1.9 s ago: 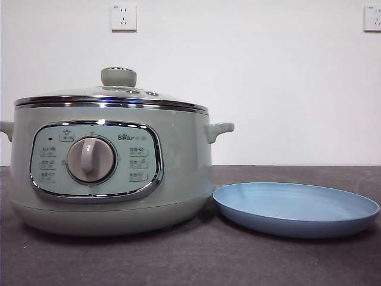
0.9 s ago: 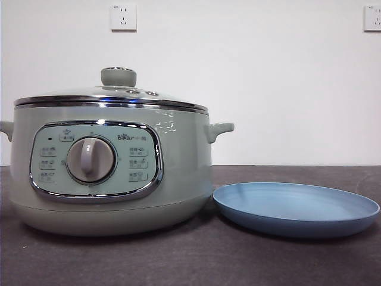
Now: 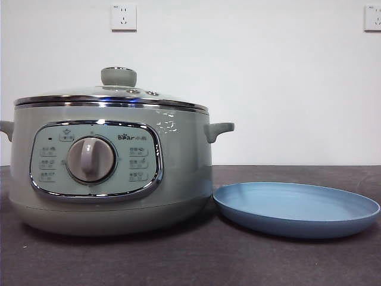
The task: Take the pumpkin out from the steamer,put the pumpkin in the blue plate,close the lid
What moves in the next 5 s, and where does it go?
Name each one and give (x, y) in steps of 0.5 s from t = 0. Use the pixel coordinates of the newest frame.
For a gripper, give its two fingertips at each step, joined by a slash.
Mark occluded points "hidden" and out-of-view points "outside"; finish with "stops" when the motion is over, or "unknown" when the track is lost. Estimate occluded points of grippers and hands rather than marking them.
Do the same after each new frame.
glass steamer lid: (112, 95) (112, 95) (112, 95) (112, 95) (111, 94) (100, 68) (77, 12) hidden hidden hidden hidden
left gripper: outside outside (88, 47)/(123, 26) (105, 80)/(139, 71) (104, 81)/(132, 78) (99, 67)/(127, 66) outside outside outside outside outside
right gripper: outside (346, 0)/(367, 4) (349, 0)/(372, 12) (350, 0)/(373, 14) (351, 0)/(374, 17) (347, 0)/(372, 19) (295, 0)/(326, 24) (199, 7)/(241, 45) (134, 58)/(185, 90) (98, 158)/(156, 164) (185, 83)/(240, 85)

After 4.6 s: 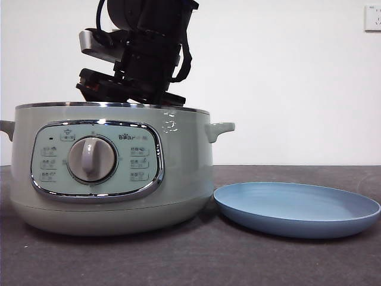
glass steamer lid: hidden hidden hidden hidden (83, 1) (82, 2) (87, 30) (103, 72) (114, 96) stops
orange toy pumpkin: hidden hidden (310, 44) (305, 132) (298, 183) (300, 192) stops
left gripper: outside outside outside outside outside outside (83, 25)/(115, 25) (97, 55)/(126, 54) (107, 85)/(139, 81) (86, 44)/(122, 33) (29, 23)/(47, 11)
right gripper: (100, 157)/(152, 162) (209, 61)/(266, 63) (280, 37)/(339, 36) (277, 129)/(334, 125) (268, 181)/(323, 174) (264, 151)/(322, 152) (283, 57)/(342, 69) (300, 9)/(359, 25) (304, 4)/(363, 20) (304, 4)/(363, 20) (304, 1)/(351, 21)

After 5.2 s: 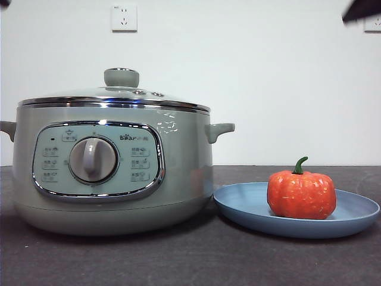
right gripper: (304, 0)/(344, 21) (357, 0)/(355, 58) (367, 1)/(357, 63) (380, 15)/(361, 69) (380, 18)/(362, 71) (380, 21)/(364, 73) outside outside outside outside outside

